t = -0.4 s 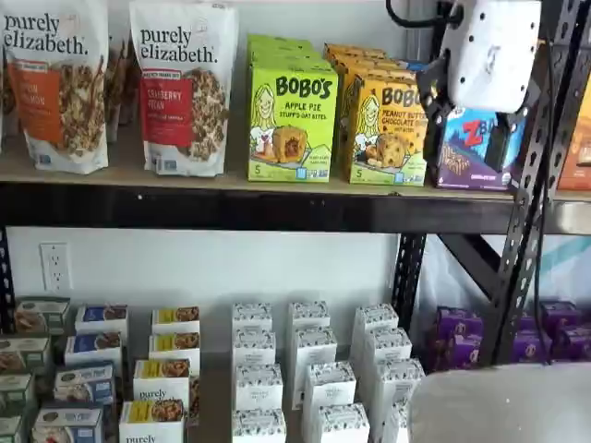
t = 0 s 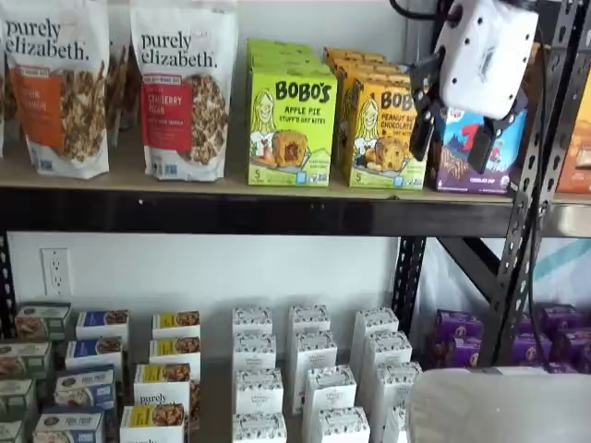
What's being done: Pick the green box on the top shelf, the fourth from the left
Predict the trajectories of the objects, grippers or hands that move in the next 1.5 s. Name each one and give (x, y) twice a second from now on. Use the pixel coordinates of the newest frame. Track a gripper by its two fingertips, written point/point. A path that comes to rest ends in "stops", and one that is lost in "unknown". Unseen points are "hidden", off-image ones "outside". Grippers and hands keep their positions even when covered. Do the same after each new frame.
robot gripper: (417, 159)/(477, 171) (408, 150)/(466, 162) (377, 125)/(433, 137) (345, 100)/(399, 113)

